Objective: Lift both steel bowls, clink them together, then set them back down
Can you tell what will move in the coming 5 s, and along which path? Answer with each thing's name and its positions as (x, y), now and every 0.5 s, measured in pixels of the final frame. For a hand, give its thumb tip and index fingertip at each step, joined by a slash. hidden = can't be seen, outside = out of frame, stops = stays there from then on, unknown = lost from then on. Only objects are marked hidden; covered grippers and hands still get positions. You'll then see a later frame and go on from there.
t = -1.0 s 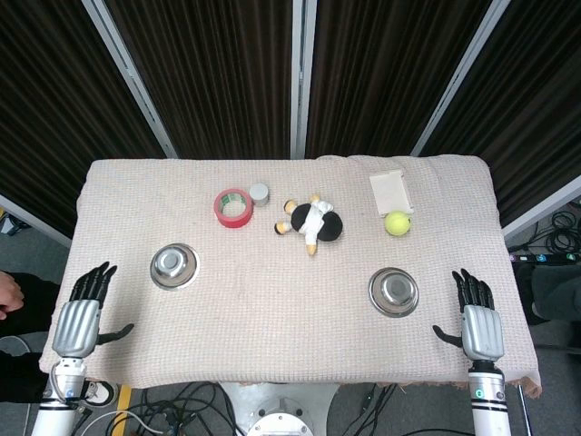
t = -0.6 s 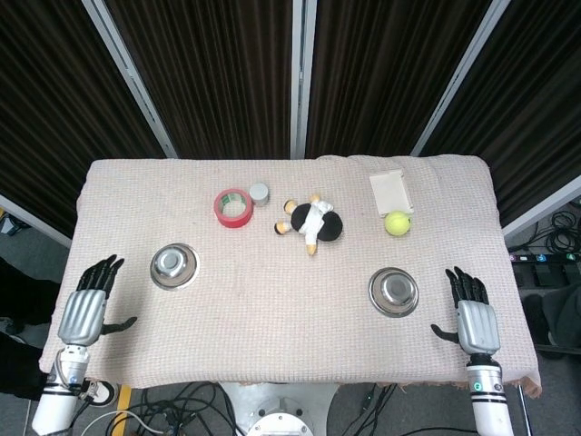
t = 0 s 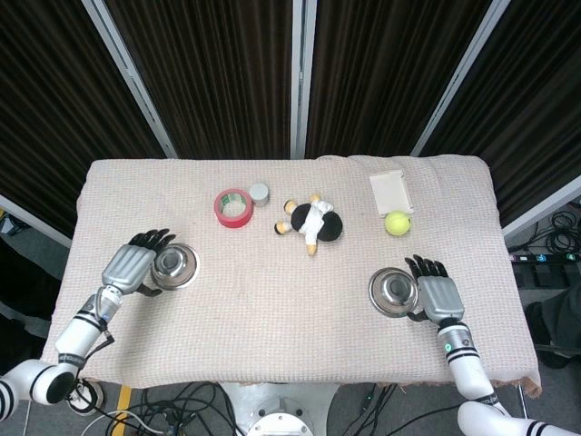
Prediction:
steel bowl: (174, 266) (174, 266) (174, 266) (174, 267) (173, 268) (177, 258) (198, 237) (243, 246) (241, 242) (253, 240) (213, 236)
steel bowl: (393, 292) (393, 292) (393, 292) (393, 292) (391, 292) (392, 282) (363, 257) (299, 251) (279, 247) (280, 240) (311, 238)
left robot hand: (161, 291)/(175, 236) (168, 290)/(188, 238) (174, 288)/(192, 241) (173, 290)/(190, 251) (173, 292)/(188, 252) (177, 279)/(188, 239) (207, 262)/(200, 210) (251, 268)/(245, 220) (249, 264)/(243, 216) (259, 264)/(253, 213) (221, 258)/(215, 211)
right robot hand: (408, 314)/(406, 259) (392, 314)/(386, 262) (390, 312)/(384, 263) (389, 311)/(382, 263) (387, 312)/(381, 272) (386, 302)/(383, 262) (355, 281)/(358, 234) (299, 274)/(295, 224) (280, 272)/(273, 221) (277, 264)/(272, 212) (308, 264)/(302, 210)

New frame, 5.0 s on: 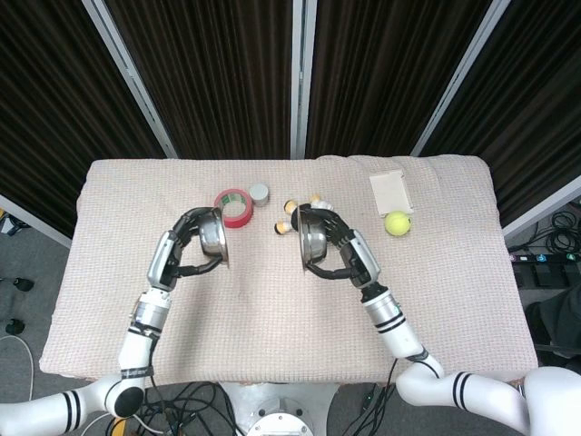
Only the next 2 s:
steel bowl: (213, 236) (179, 257) (174, 265) (185, 261) (189, 260)
steel bowl: (311, 238) (376, 269) (405, 302) (398, 298) (395, 297)
left robot hand: (221, 258)/(215, 211) (184, 281)/(182, 235) (173, 286)/(181, 245) (182, 285)/(194, 236) (172, 287)/(178, 233)
right robot hand: (308, 264)/(302, 210) (369, 294)/(373, 245) (399, 322)/(405, 281) (393, 323)/(398, 272) (398, 323)/(406, 266)

